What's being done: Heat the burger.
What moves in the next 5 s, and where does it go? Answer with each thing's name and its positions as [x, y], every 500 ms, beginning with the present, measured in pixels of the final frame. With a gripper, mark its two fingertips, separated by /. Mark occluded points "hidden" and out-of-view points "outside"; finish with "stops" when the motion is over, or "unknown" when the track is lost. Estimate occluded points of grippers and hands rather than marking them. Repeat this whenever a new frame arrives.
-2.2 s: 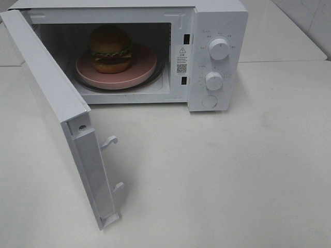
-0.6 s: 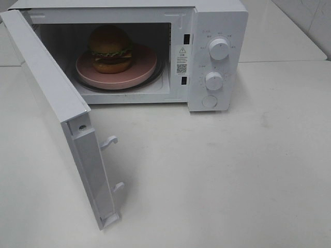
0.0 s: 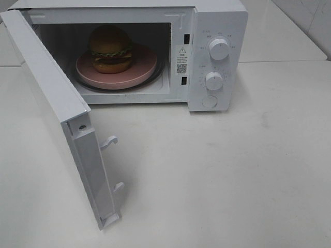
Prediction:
white microwave door: [58, 111] [58, 111] [58, 111] [58, 111] [58, 111] [70, 105] [94, 89] [104, 77] [106, 68] [107, 64] [107, 64]
left gripper: outside outside outside outside [9, 98]/[11, 101] [46, 92]/[48, 95] [71, 73]/[73, 76] [97, 63]/[100, 65] [121, 56]/[124, 58] [137, 59]/[140, 60] [144, 61]/[147, 62]

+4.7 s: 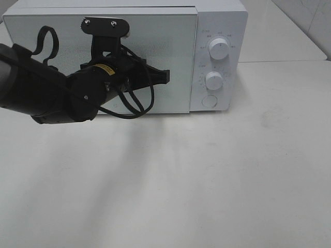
left gripper: [142, 61]/[145, 63] [146, 61]/[149, 62] [153, 87]/[156, 88] [156, 134]/[159, 134] [136, 180]/[138, 179] [55, 162]/[57, 160] outside outside outside outside outside

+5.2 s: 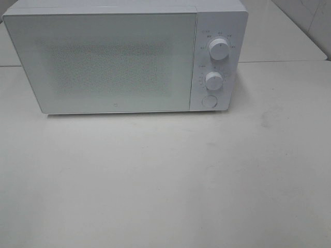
right gripper: outside outside outside outside outside outside [302, 56]/[305, 53] [273, 85]/[277, 83] [239, 104]/[243, 102] [217, 95]/[221, 94] [207, 79]/[214, 79]

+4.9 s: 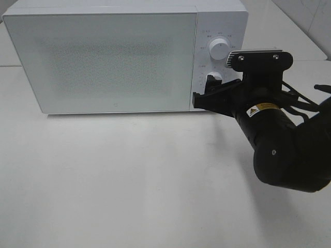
right gripper: [208, 80]/[213, 79] [202, 79]/[221, 79] [197, 78]/[225, 79] [195, 81]/[223, 81] [203, 81]/[222, 81] [205, 81]/[221, 81] [206, 80]/[221, 83] [208, 76]/[220, 87] [211, 75]/[216, 88] [214, 74]/[213, 89] [215, 74]/[211, 90]

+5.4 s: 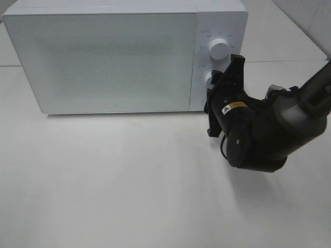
right gripper: [216, 74]/[209, 90] [216, 74]/[209, 90] [216, 74]/[209, 90] [216, 72]/[209, 92] [214, 68]/[208, 101] [205, 81]/[214, 111] [200, 117]/[210, 112] [211, 153]/[216, 142] [261, 163]/[261, 158] outside outside

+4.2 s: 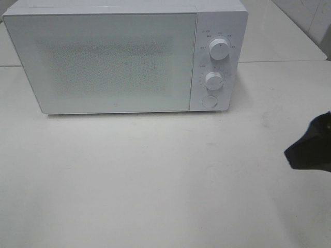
right gripper: [289, 161]/[288, 156] outside outside outside outside outside outside outside [290, 49]/[293, 46] [249, 71]/[253, 68] [223, 91]/[227, 89]

